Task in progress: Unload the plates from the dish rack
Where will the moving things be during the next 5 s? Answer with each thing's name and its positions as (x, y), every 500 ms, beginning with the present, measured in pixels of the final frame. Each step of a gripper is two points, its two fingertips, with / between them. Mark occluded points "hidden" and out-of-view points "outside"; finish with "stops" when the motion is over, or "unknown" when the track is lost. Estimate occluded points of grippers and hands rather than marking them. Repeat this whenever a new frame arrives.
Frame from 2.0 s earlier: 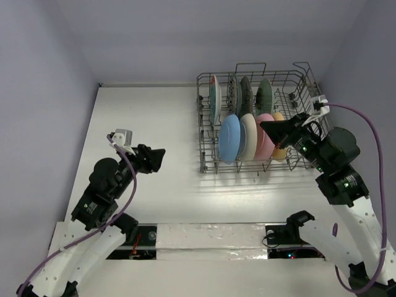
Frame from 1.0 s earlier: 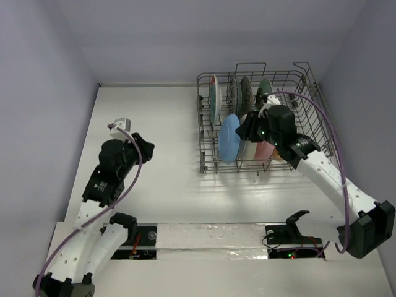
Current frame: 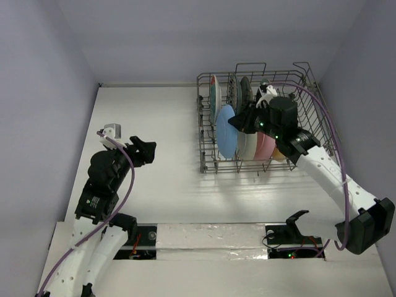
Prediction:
blue plate: (226, 132) (221, 137) (219, 138) (219, 136) (207, 131) (174, 124) (156, 149) (160, 157) (171, 173) stops
robot's left gripper: (137, 144)/(154, 142) (122, 141)/(140, 136) (125, 143)/(143, 138) (124, 143)/(141, 138) (123, 143)/(140, 138) (114, 145)/(132, 139) (103, 149)/(119, 139) (96, 149)/(112, 139) (97, 149)/(115, 138) (105, 147)/(123, 138) (121, 144)/(125, 142)
robot's right gripper: (229, 119)/(231, 119) (190, 100)/(190, 100) (201, 125)/(210, 122) (192, 143)/(202, 138) (199, 134)/(199, 134) (157, 126)/(157, 126) (141, 153)/(141, 153) (143, 172)/(144, 171) (154, 192)/(163, 184) (200, 132)/(200, 132) (254, 121)/(265, 122)

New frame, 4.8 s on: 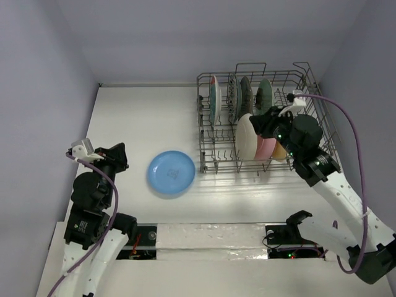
cream plate: (246, 137) (247, 137) (249, 133) (221, 117) (178, 136) (169, 155) (170, 168) stops
robot's left gripper: (120, 143)/(122, 143) (120, 144)/(127, 142) (120, 144)/(128, 141) (117, 145)/(131, 140) (106, 146)/(121, 139) (104, 147)/(118, 140) (104, 147)/(118, 140) (112, 145)/(124, 140) (126, 143)/(128, 142) stops
robot's right gripper: (251, 116)/(255, 116) (246, 133)/(252, 134) (247, 130)/(248, 131) (225, 114)/(226, 113) (168, 147)/(169, 146) (161, 168)/(162, 166) (155, 180)/(162, 170) (197, 141)/(197, 141) (257, 128)/(269, 131) (265, 136)/(276, 139) (264, 133)/(267, 134)

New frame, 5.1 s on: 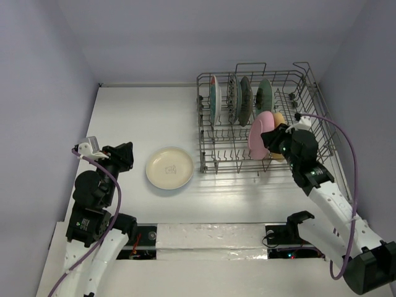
pink plate: (261, 135) (275, 121) (220, 121) (167, 148) (170, 168) stops
orange plate: (277, 136) (282, 137) (277, 136) (277, 136) (277, 136) (277, 136) (277, 136) (278, 135) (280, 132) (249, 113) (164, 142)
robot's left gripper: (125, 143)/(130, 142) (122, 144)/(133, 141) (119, 144)/(134, 140) (102, 148)/(119, 139) (100, 149)/(117, 139) (103, 148)/(120, 139) (110, 147)/(127, 140) (111, 147)/(128, 140) (112, 147)/(130, 141) (114, 145)/(129, 140) (104, 146)/(117, 140)
robot's right gripper: (263, 133)/(266, 134) (265, 116)/(265, 116) (202, 123)/(202, 123) (152, 154)/(152, 154) (145, 181)/(149, 176) (205, 132)/(205, 132) (288, 119)/(301, 126) (279, 125)/(280, 125) (283, 119)/(285, 119) (237, 109)/(237, 109) (146, 145)/(146, 145)

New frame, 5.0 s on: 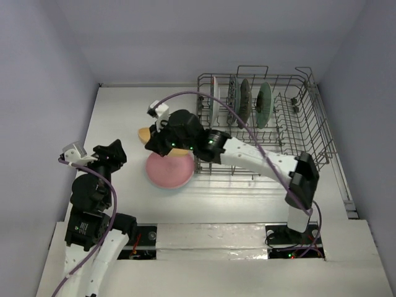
orange plate: (164, 142) (167, 159) (169, 167) stops
red and teal flower plate: (214, 101) (214, 101) (214, 101) (214, 101) (214, 101) (215, 103) (217, 105) (217, 105) (217, 105) (217, 106) (221, 83)
robot's left gripper: (104, 146)/(117, 140) (104, 146)/(116, 139) (104, 146)/(117, 139) (105, 146)/(118, 140) (106, 146)/(120, 140) (108, 146)/(121, 140) (109, 146)/(122, 140) (115, 144)/(119, 142) stops
robot's right gripper: (146, 145)/(146, 145) (143, 166)/(143, 166) (151, 180)/(152, 179) (167, 166)/(167, 166) (192, 150)/(203, 147) (202, 156)/(206, 155) (208, 135)/(214, 133) (214, 103)/(227, 101) (222, 98)/(223, 98) (222, 88)/(223, 88) (232, 65)/(233, 65)

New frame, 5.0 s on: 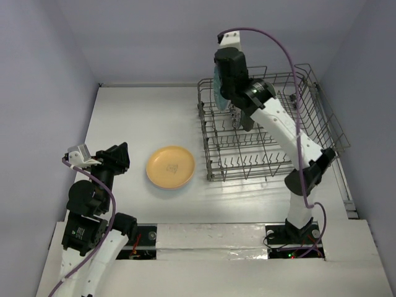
red and teal flower plate: (221, 83) (182, 84) (153, 125) (147, 130) (147, 133) stops
white plate with dark floral rim: (237, 104) (237, 104) (237, 104) (237, 104) (237, 104) (237, 104) (237, 104) (237, 104) (237, 103) (237, 94) (224, 83)
robot's right gripper: (232, 66)/(233, 66) (186, 71)/(186, 71) (164, 116)/(164, 116) (156, 121)/(164, 123) (154, 123)/(168, 126) (157, 109)/(162, 109) (227, 89)/(242, 91) (239, 100)/(249, 100) (245, 95)/(245, 95) (242, 79)/(242, 79) (250, 66)/(250, 66)

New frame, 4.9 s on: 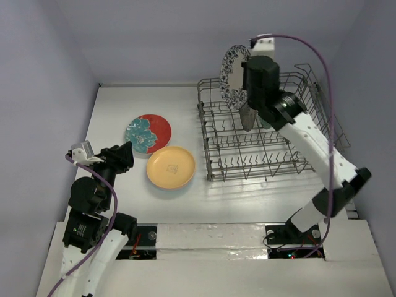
white plate with dark floral rim: (236, 77) (178, 106) (149, 126) (145, 131) (149, 133) stops
grey patterned plate: (248, 106) (248, 106) (248, 106) (248, 106) (248, 106) (248, 106) (248, 106) (248, 106) (249, 105) (257, 85) (186, 95)
robot's right gripper: (252, 70)/(253, 70) (188, 89)/(189, 89) (163, 120)/(164, 120) (161, 124)/(162, 124) (159, 126)/(172, 129) (171, 115)/(171, 115) (250, 85)/(250, 85) (252, 104)/(261, 105) (256, 100)/(258, 100) (268, 79)/(270, 79) (198, 86)/(199, 86)

